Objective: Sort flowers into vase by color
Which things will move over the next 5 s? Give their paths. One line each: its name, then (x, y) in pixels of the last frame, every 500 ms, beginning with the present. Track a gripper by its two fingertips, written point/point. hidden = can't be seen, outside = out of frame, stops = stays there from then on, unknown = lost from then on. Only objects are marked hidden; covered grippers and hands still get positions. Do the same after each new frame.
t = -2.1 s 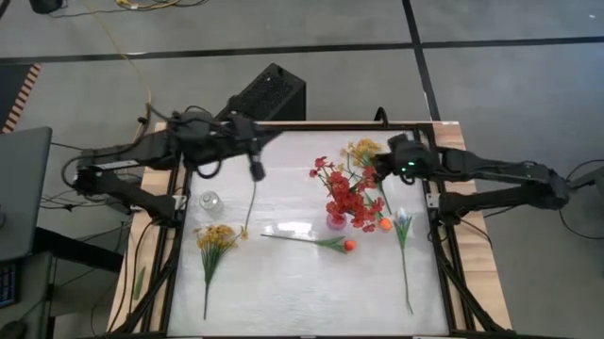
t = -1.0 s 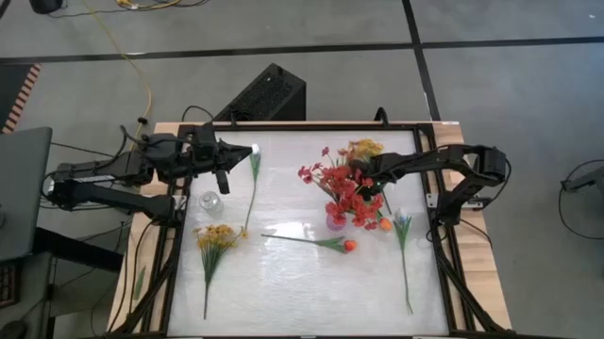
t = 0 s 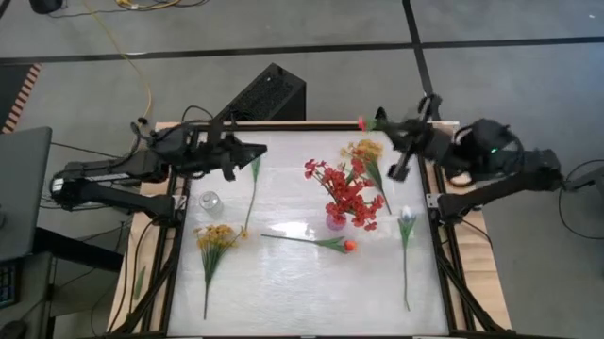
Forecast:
orange tulip: (390, 126) (322, 137) (290, 140) (286, 138) (287, 135) (246, 102) (241, 102) (246, 108) (249, 109) (253, 110) (261, 115)
robot's left gripper: (266, 146)/(266, 147) (273, 154)/(270, 152) (280, 160)/(278, 158) (280, 164)/(278, 163) (275, 160)/(275, 160) (242, 125)/(242, 125) (243, 145)/(243, 145) (262, 145)/(262, 145) (262, 141)/(262, 141) (263, 142)/(263, 142) (274, 151)/(274, 151)
robot's right gripper: (371, 123)/(371, 122) (300, 149)/(300, 149) (284, 141)/(284, 140) (281, 139)/(280, 139) (278, 146)/(279, 140) (282, 180)/(284, 167) (267, 179)/(272, 172) (267, 171)/(271, 164) (254, 179)/(258, 172) (256, 178)/(256, 177) (262, 190)/(262, 189)

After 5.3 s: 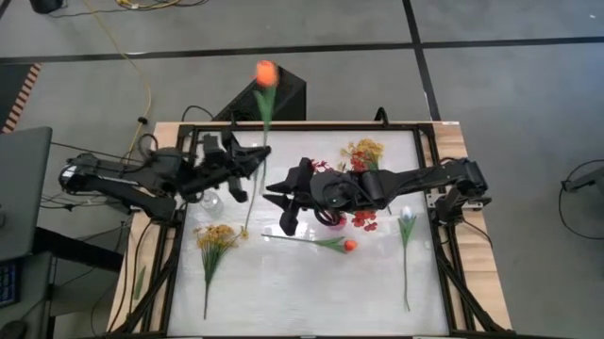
orange tulip: (266, 118) (254, 141) (243, 116) (245, 116) (247, 117) (252, 123) (260, 138) (269, 153) (316, 164) (363, 175) (400, 163)
robot's left gripper: (268, 148)/(268, 148) (257, 172)/(257, 172) (252, 151)/(252, 151) (256, 153)/(256, 153) (256, 151)/(256, 151) (256, 150)/(256, 150) (269, 187)/(269, 187) (270, 188)/(270, 188) (273, 187)/(273, 189) (257, 175)/(259, 186) (267, 172)/(270, 183)
robot's right gripper: (263, 196)/(266, 189) (263, 185)/(268, 166) (251, 186)/(258, 172) (250, 180)/(254, 173) (252, 186)/(253, 185) (257, 191)/(263, 178) (267, 185)/(273, 164) (262, 192)/(266, 172) (266, 184)/(266, 183) (350, 187)/(350, 186) (401, 200)/(401, 200)

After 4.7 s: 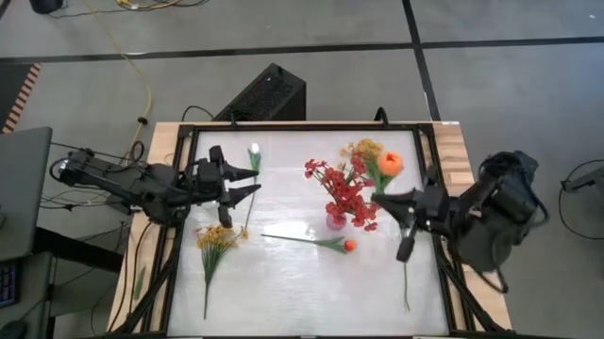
orange tulip: (382, 180) (411, 151) (412, 148) (393, 161) (390, 167) (389, 172) (385, 177) (384, 179) (378, 184) (371, 187) (360, 186)
robot's left gripper: (258, 173)/(261, 184) (274, 172)/(276, 183) (276, 179)/(279, 189) (282, 200)/(282, 208) (281, 201)/(281, 210) (295, 210)/(296, 218) (322, 212)/(324, 226) (339, 205)/(342, 221) (338, 206)/(339, 214) stops
robot's right gripper: (373, 197)/(373, 196) (403, 181)/(403, 180) (403, 155)/(404, 155) (377, 174)/(377, 174) (374, 176)/(375, 176) (366, 185)/(366, 185) (367, 190)/(367, 190) (366, 191)/(366, 191) (364, 193)/(364, 193) (359, 198)/(359, 198) (349, 197)/(349, 197)

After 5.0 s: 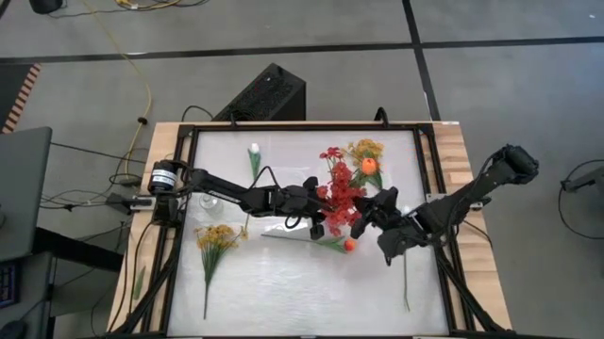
orange tulip: (360, 186) (351, 196) (345, 201) stops
orange tulip: (319, 242) (319, 242) (319, 242) (319, 242) (319, 242) (319, 242) (314, 237) (306, 228) (298, 219) (293, 170) (300, 135)
robot's left gripper: (338, 206)/(339, 210) (337, 206)/(338, 210) (336, 205)/(337, 212) (332, 198)/(334, 210) (300, 213)/(298, 227) (309, 234)/(306, 248) (308, 243)/(306, 252) (306, 241)/(306, 241) (292, 222)/(292, 222) (282, 152)/(282, 152) (308, 153)/(308, 153)
robot's right gripper: (349, 197)/(349, 197) (340, 205)/(340, 205) (339, 215)/(344, 208) (350, 229)/(355, 216) (356, 239)/(360, 227) (365, 250)/(369, 238) (367, 250)/(371, 237) (368, 251)/(372, 238) (368, 250)/(372, 238) (360, 243)/(366, 231) (348, 245)/(355, 231)

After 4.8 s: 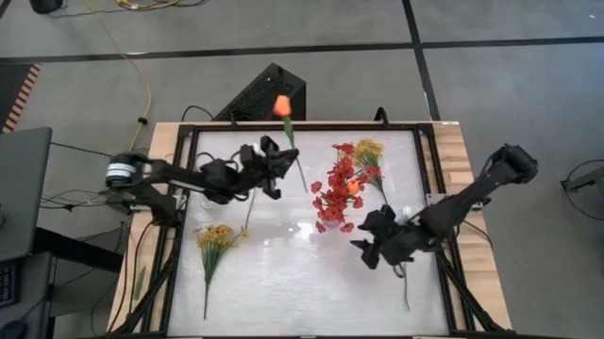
orange tulip: (344, 200) (344, 200) (343, 197) (341, 194) (340, 193) (340, 193) (340, 193) (340, 193) (340, 192) stops
orange tulip: (291, 135) (313, 137) (319, 139) (326, 144) (331, 151) (334, 157) (338, 168) (338, 175) (335, 178) (318, 183) (316, 182)
robot's left gripper: (298, 152)/(298, 152) (319, 154)/(319, 154) (325, 157)/(325, 157) (329, 158)/(329, 158) (332, 162)/(332, 162) (334, 165)/(334, 165) (340, 177)/(340, 177) (343, 190)/(343, 190) (343, 192)/(343, 195) (325, 191)/(325, 200) (319, 188)/(319, 197)
robot's right gripper: (351, 243)/(358, 228) (341, 234)/(349, 221) (336, 220)/(344, 207) (331, 212)/(341, 200) stops

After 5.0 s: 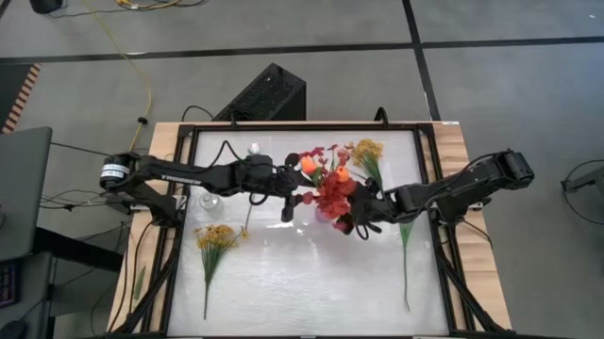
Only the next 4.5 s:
yellow flower bunch: (369, 167) (369, 167) (369, 167) (369, 167) (368, 159) (383, 118) (386, 79) (298, 129) (252, 155) (235, 165)
robot's left gripper: (319, 188)/(319, 197) (299, 190)/(297, 199) (264, 182)/(265, 190) (247, 197)/(249, 204) (240, 205)/(242, 211) (244, 195)/(246, 202) (254, 182)/(253, 191) (245, 189)/(241, 198) (245, 195)/(240, 204) (256, 204)/(252, 213)
robot's right gripper: (333, 207)/(342, 195) (346, 206)/(356, 194) (366, 191)/(378, 183) (373, 184)/(386, 177) (376, 185)/(379, 183) (372, 123)/(373, 122) (352, 113)/(352, 112) (273, 164)/(273, 161) (247, 188)/(247, 186) (240, 189)/(240, 187)

